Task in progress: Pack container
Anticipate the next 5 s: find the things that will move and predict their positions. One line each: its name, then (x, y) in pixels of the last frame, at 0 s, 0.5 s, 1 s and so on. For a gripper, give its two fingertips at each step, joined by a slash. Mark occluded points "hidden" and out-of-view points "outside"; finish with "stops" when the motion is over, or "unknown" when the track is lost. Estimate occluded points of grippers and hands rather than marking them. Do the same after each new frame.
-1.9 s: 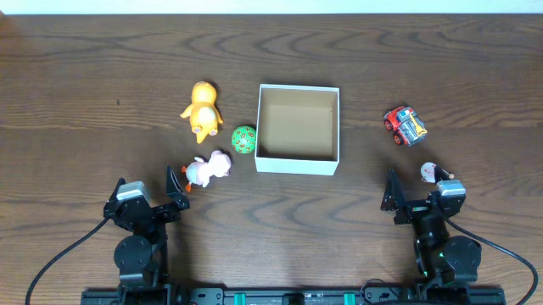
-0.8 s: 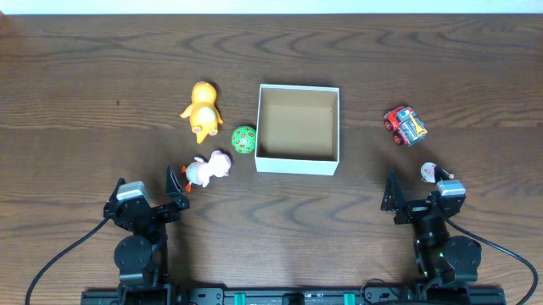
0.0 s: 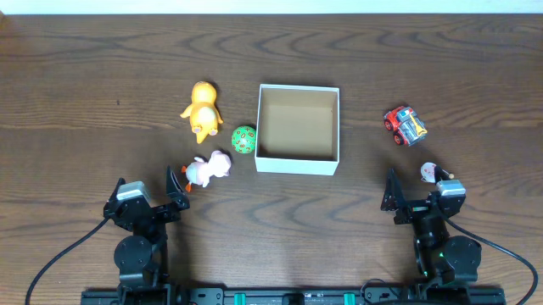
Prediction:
robot's right gripper: (390, 170)/(434, 168) (390, 170)/(434, 168) (390, 170)/(434, 168) (391, 170)/(435, 168) (397, 167)/(443, 166) (429, 104)/(486, 106) (419, 81)/(472, 75) (405, 97)/(449, 83) (393, 120)/(429, 111) (390, 125)/(420, 117) (392, 127)/(414, 122)

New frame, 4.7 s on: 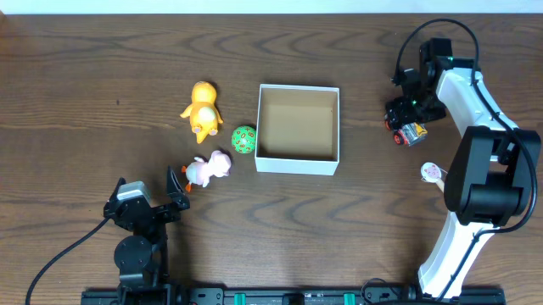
red toy truck: (406, 125) (404, 125) (392, 117) (359, 99) (318, 88) (307, 100) (311, 113) (315, 119) (318, 123) (315, 130) (313, 137)
robot's right gripper: (390, 125)/(418, 118) (393, 127)/(414, 121) (379, 117)/(401, 110) (346, 94)/(370, 85) (298, 84)/(324, 80) (292, 92)/(318, 92) (297, 110)/(322, 111) (304, 110)/(328, 112) (305, 116)/(328, 119) (301, 116)/(333, 120) (300, 115)/(332, 117)

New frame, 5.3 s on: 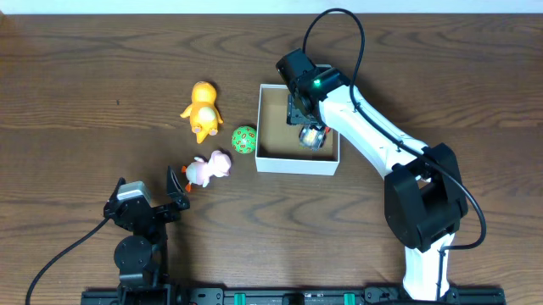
small white rattle drum with wooden handle: hidden hidden hidden hidden (435, 178) (435, 178) (436, 175) (437, 174) (438, 174) (440, 173) (433, 166)
robot's right gripper: (300, 113)/(331, 114) (293, 98)/(323, 91) (311, 124)/(334, 116) (368, 114)/(397, 108) (409, 128)/(440, 128) (413, 173)/(441, 178) (417, 179)/(445, 186) (419, 183)/(446, 187) (423, 174)/(453, 177) (427, 173)/(455, 175) (418, 170)/(433, 171)

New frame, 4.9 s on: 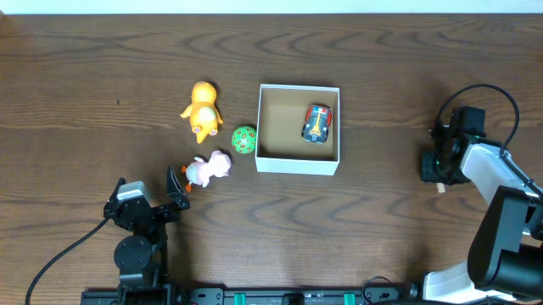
small white rattle drum with wooden handle: (438, 169) (414, 154) (415, 154) (418, 154) (422, 154) (415, 128) (345, 108) (298, 110) (300, 128) (303, 149) (306, 159)
robot's right gripper: (424, 172)/(441, 173) (401, 156)/(420, 159) (394, 161)/(420, 166) (410, 169)/(425, 173) (418, 169)/(426, 171) (415, 158)/(420, 160) (336, 113)/(341, 111) (313, 127)/(316, 122) (318, 142)/(321, 136) (320, 155)/(322, 150) (319, 165)/(327, 146)

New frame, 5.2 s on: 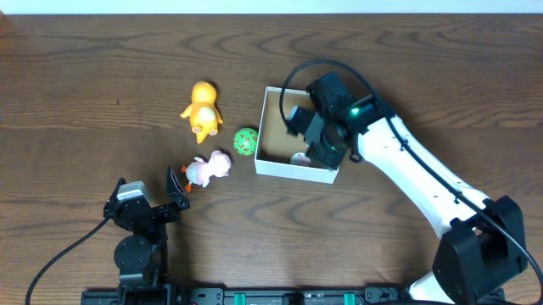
robot's left gripper: (124, 178)/(169, 168) (124, 178)/(169, 168) (124, 178)/(169, 168) (124, 178)/(169, 168) (124, 178)/(169, 168) (124, 178)/(169, 168) (124, 178)/(169, 168) (124, 178)/(169, 168) (124, 178)/(169, 168) (124, 178)/(169, 168) (141, 172)/(185, 169)
robot's right gripper: (315, 156)/(326, 136) (307, 170)/(316, 161) (316, 184)/(316, 184) (323, 184)/(325, 182) (327, 182)/(329, 180) (332, 178)/(333, 177) (327, 180)/(328, 179) (316, 133)/(320, 131) (384, 115)/(425, 111) (391, 115)/(433, 112) (391, 115)/(433, 112)

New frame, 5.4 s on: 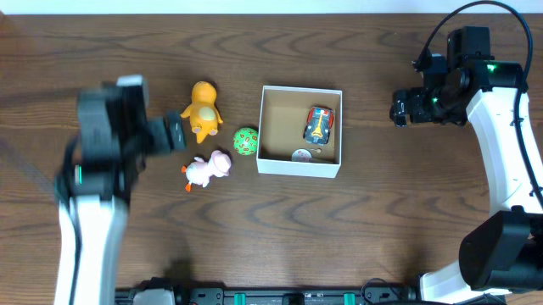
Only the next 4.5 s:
orange toy dinosaur: (203, 111) (203, 111) (203, 111) (203, 111) (202, 107) (199, 89) (222, 77) (264, 110) (272, 119) (289, 120)
robot's left gripper: (132, 119)/(179, 116) (146, 88)/(189, 86) (175, 90)/(216, 92) (182, 110)/(219, 110) (200, 116)/(203, 116) (193, 86)/(194, 86) (230, 93)/(231, 93) (260, 119)/(261, 119) (270, 122)/(271, 122) (290, 124)/(291, 124)

